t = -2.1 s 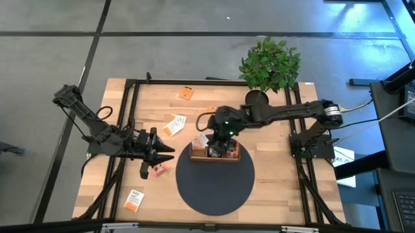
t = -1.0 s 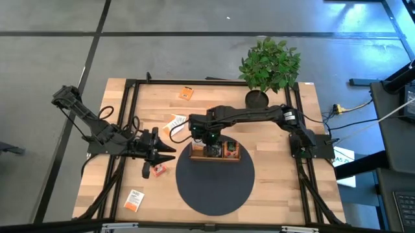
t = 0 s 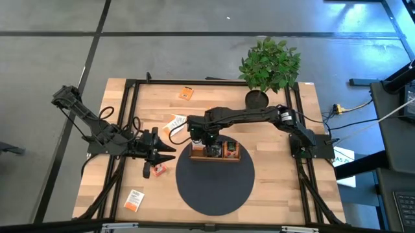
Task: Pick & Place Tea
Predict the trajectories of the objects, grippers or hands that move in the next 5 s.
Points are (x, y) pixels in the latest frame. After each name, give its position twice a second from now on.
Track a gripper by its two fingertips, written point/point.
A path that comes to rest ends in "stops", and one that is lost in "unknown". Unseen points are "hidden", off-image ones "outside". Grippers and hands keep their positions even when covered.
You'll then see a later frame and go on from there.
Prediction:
white and orange tea packet: (134, 201) (134, 201) (134, 201) (134, 201) (134, 201) hidden hidden hidden (174, 196) stops
robot's left gripper: (176, 151)/(175, 157) (176, 151)/(175, 157) (176, 151)/(175, 157) (167, 170)/(167, 174) (149, 178)/(152, 181) (135, 200)/(139, 202) (141, 210)/(145, 212) (162, 199)/(165, 202) (175, 199)/(176, 203) (161, 199)/(161, 204) (164, 195)/(165, 200)
robot's right gripper: (206, 144)/(206, 144) (204, 143)/(204, 143) (204, 143)/(204, 140) (203, 140)/(204, 136) (198, 142)/(198, 138) (197, 148)/(197, 144) (193, 157)/(193, 152) (189, 171)/(189, 167) (186, 173)/(187, 170) (181, 177)/(183, 175) (182, 182)/(185, 180)

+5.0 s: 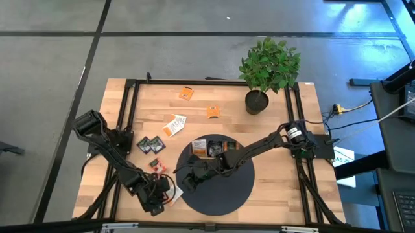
white and orange tea packet: (172, 195) (175, 192) (175, 191) (176, 190) (176, 189) (180, 171) (199, 148) stops
robot's left gripper: (164, 195)/(165, 200) (168, 193)/(168, 197) (169, 192)/(170, 197) (171, 191)/(172, 196) (171, 191)/(172, 196) (171, 189)/(171, 194) (177, 175)/(177, 180) (179, 171)/(180, 176) (180, 168)/(181, 173) (181, 168)/(182, 172) (161, 162)/(164, 165)
robot's right gripper: (182, 182)/(185, 180) (182, 190)/(189, 185) (183, 192)/(190, 189) (184, 190)/(188, 188) (185, 187)/(185, 187) (184, 170)/(184, 170) (206, 147)/(206, 147) (206, 145)/(206, 145) (206, 146)/(206, 145) (205, 146)/(206, 143) (201, 149)/(202, 145)

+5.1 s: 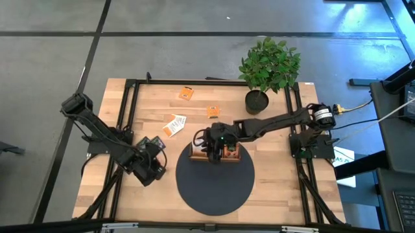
red tea packet: hidden (158, 168) hidden (167, 202) (166, 199) (169, 201) (173, 199) (177, 195) (181, 192) (181, 191) (184, 189)
robot's left gripper: (156, 161)/(159, 164) (155, 167)/(158, 169) (163, 189)/(164, 193) (166, 197)/(165, 202) (166, 197)/(165, 202) (166, 197)/(165, 202) (172, 193)/(171, 198) (177, 190)/(176, 195) (179, 187)/(179, 192) (180, 186)/(180, 191) (184, 185)/(184, 190)
robot's right gripper: (201, 151)/(202, 147) (200, 156)/(201, 152) (194, 156)/(196, 152) (186, 178)/(187, 175) (184, 178)/(184, 176) (179, 180)/(180, 178) (186, 180)/(188, 177) (185, 181)/(191, 176) (189, 187)/(194, 183) (190, 186)/(194, 183) (188, 183)/(193, 180)

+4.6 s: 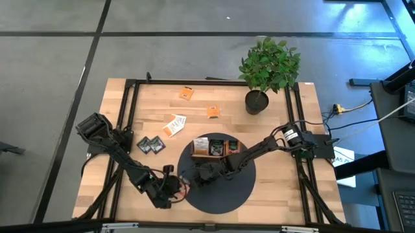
red tea packet: (181, 190) (185, 188) (185, 188) (185, 188) (185, 188) (185, 188) (186, 188) stops
robot's right gripper: (189, 186)/(194, 183) (189, 184)/(193, 181) (191, 184)/(193, 182) (191, 184)/(193, 183) (190, 186)/(194, 182) (193, 187)/(197, 183) (195, 185)/(195, 184) (194, 185)/(194, 184) (192, 187)/(196, 184) (197, 189)/(200, 186) (198, 187)/(199, 186)

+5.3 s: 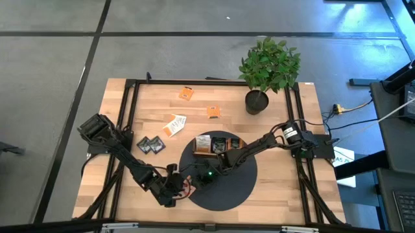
red tea packet: (187, 186) (193, 175) (217, 155) (234, 147) (234, 147) (234, 147) (234, 148) (234, 148) (234, 149) hidden hidden
robot's left gripper: (184, 185)/(184, 190) (178, 186)/(178, 191) (181, 181)/(181, 186) (187, 170)/(188, 175) (189, 163)/(191, 168) (190, 159)/(192, 164) (191, 159)/(192, 164) (191, 159)/(192, 164) (189, 158)/(192, 162) (164, 141)/(168, 144) (152, 137)/(156, 139)
robot's right gripper: (197, 186)/(198, 186) (191, 175)/(191, 175) (230, 154)/(231, 154) (243, 145)/(243, 145) (241, 144)/(241, 143) (241, 143)/(241, 143) (241, 149)/(241, 149) (240, 150)/(240, 149) (240, 150)/(241, 146) (232, 149)/(234, 144) (223, 148)/(224, 144)

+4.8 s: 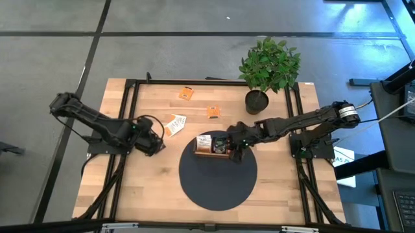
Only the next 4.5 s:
dark green tea packet: (156, 145) hidden hidden hidden hidden (174, 202) (171, 204) (170, 201) (169, 199) (172, 194)
robot's left gripper: (149, 135)/(153, 137) (159, 140)/(162, 142) (160, 145)/(164, 147) (169, 158)/(172, 160) (173, 188)/(174, 191) (177, 202)/(175, 207) (171, 205)/(168, 210) (166, 201)/(164, 206) (164, 197)/(162, 202) (167, 192)/(166, 197)
robot's right gripper: (225, 148)/(226, 144) (222, 148)/(223, 144) (222, 148)/(223, 144) (222, 148)/(223, 143) (219, 143)/(221, 139) (209, 156)/(210, 152) (197, 168)/(197, 165) (184, 176)/(185, 171) (174, 186)/(175, 181) (177, 193)/(182, 187)

